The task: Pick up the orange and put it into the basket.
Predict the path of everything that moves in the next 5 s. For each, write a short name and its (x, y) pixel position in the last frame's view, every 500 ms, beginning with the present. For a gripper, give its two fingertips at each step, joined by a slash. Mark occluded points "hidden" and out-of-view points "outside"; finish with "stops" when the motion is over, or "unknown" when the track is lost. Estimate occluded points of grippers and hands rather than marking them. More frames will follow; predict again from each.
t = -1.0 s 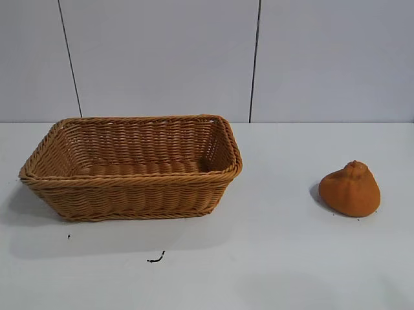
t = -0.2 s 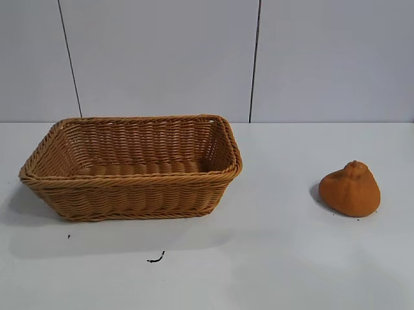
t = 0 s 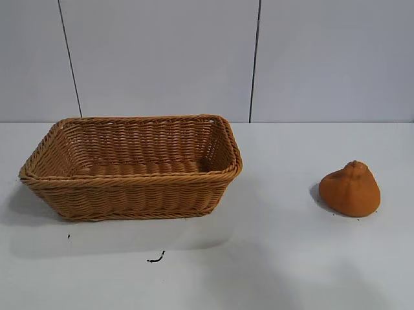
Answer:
orange with knobby top: (350, 190) (350, 190) (350, 190) (351, 187) (353, 154) (334, 88) (240, 80) (157, 116) (145, 151) (144, 160) (144, 166)
black robot gripper: outside (364, 63)/(413, 67) (334, 143)/(394, 148) (322, 186)/(380, 189) (340, 155)/(366, 148) (321, 89)/(348, 82) (228, 81)/(255, 73) (147, 116)/(172, 110) (149, 143)/(183, 137) (210, 114)/(256, 110) (290, 90)/(347, 90)

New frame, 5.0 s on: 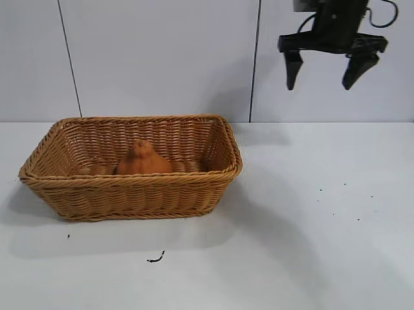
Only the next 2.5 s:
black robot gripper: (290, 90)/(347, 90) (314, 87)/(374, 89) (386, 96)/(406, 99) outside outside outside

